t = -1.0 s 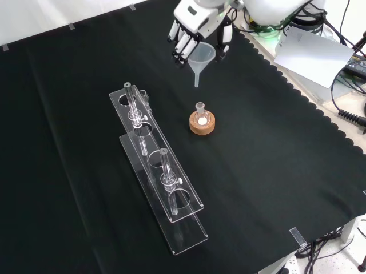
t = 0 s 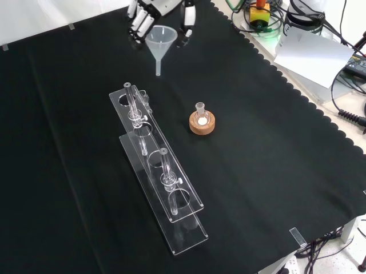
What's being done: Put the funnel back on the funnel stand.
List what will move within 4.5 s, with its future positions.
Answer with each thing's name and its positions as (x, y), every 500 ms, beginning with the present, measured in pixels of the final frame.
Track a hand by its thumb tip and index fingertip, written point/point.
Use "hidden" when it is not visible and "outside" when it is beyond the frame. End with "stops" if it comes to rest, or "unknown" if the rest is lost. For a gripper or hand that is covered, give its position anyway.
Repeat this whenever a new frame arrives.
translucent plastic funnel: (160, 44) (140, 52) (127, 62) (126, 71) (126, 76) (126, 82) (125, 89) (125, 92) stops
five-fingered robot hand: (180, 44)/(138, 46) (162, 52)/(117, 55) (149, 63)/(103, 68) (149, 71)/(102, 78) (151, 73)/(102, 80) (156, 72)/(104, 78) (162, 70)/(105, 76) (172, 62)/(115, 66) (189, 43)/(136, 41) (206, 24)/(158, 17)

